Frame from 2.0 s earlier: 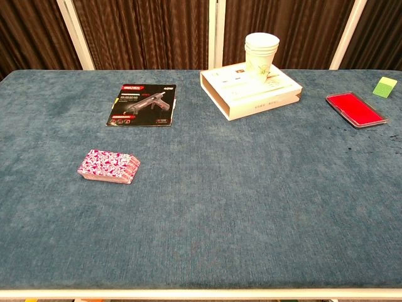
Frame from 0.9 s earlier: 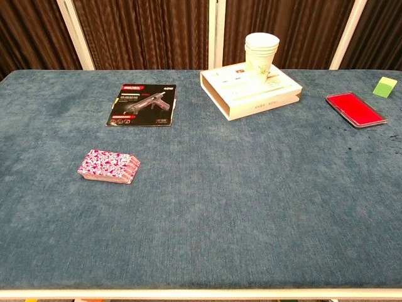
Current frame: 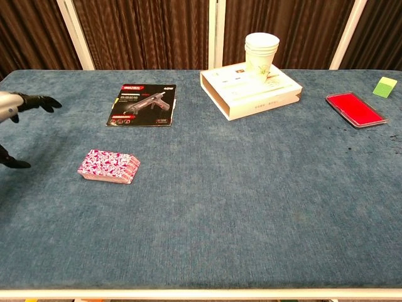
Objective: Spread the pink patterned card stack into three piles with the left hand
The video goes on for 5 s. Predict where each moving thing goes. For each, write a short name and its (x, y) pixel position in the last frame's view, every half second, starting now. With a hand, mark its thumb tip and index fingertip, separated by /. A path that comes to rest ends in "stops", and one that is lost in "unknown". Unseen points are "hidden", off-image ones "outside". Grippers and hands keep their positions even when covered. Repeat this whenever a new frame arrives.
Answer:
left robot hand: (30, 166)/(61, 106) (50, 180)/(85, 127) (70, 184)/(104, 138) (80, 184)/(112, 138) (88, 185)/(119, 141) (94, 183)/(122, 144) (97, 180)/(121, 146) (98, 179)/(119, 149) (99, 179)/(120, 149) (102, 179)/(120, 151) (102, 177)/(118, 151)

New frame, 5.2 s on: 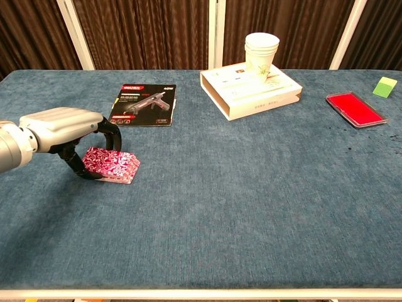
pink patterned card packet: (107, 162) (107, 160) (86, 142) (66, 127) (60, 128) (61, 134) (63, 135) (65, 139) stops
left robot hand: (102, 176)/(117, 151) (101, 174)/(117, 149) (81, 156)/(94, 130) (62, 140)/(73, 116) (57, 141)/(67, 118) (57, 145)/(68, 121) (57, 144)/(68, 119) (57, 148)/(72, 119) (69, 165)/(88, 133) (87, 182)/(110, 148) (93, 182)/(117, 148)

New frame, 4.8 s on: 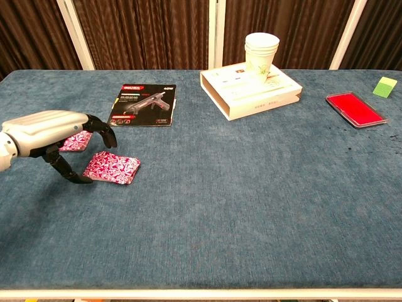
pink patterned card packet: (111, 167) (111, 167) (111, 167) (111, 167) (112, 166) (111, 164) (98, 156) (58, 148) (23, 155) (25, 170) (34, 175)
left robot hand: (92, 181)/(116, 147) (96, 182)/(118, 149) (99, 182)/(119, 151) (103, 182)/(121, 153) (104, 180)/(120, 154) (103, 176)/(116, 152) (91, 170)/(103, 146) (52, 163)/(63, 137) (16, 170)/(27, 143) (17, 184)/(30, 154) (15, 181)/(36, 138)

